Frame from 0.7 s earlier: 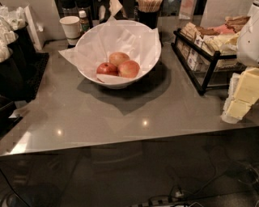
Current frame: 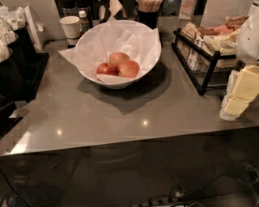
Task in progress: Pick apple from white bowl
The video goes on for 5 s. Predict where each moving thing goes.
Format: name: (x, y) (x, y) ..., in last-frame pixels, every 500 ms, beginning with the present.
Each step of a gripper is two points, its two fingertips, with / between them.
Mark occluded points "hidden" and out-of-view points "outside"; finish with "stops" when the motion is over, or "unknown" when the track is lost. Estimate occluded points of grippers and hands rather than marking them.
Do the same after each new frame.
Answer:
robot gripper with yellow fingers: (227, 117)/(234, 74) (198, 93)/(204, 48) (170, 70)/(175, 22) (168, 70)/(174, 23) (157, 65)/(170, 26) (149, 60)/(167, 29) (146, 60)/(162, 30) (138, 60)/(153, 31) (129, 61)/(142, 33) (123, 64)/(134, 37) (121, 70)/(131, 44)

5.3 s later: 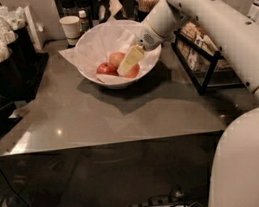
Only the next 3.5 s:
red-yellow apple: (129, 69) (129, 69) (129, 69) (128, 69) (128, 70) (129, 67) (130, 64) (131, 63)
robot gripper with yellow fingers: (121, 73)/(130, 48) (121, 76)/(129, 52) (121, 78)/(129, 55) (122, 78)/(129, 58) (123, 79)/(129, 61) (123, 75)/(129, 59) (124, 72)/(129, 56) (124, 70)/(129, 55)

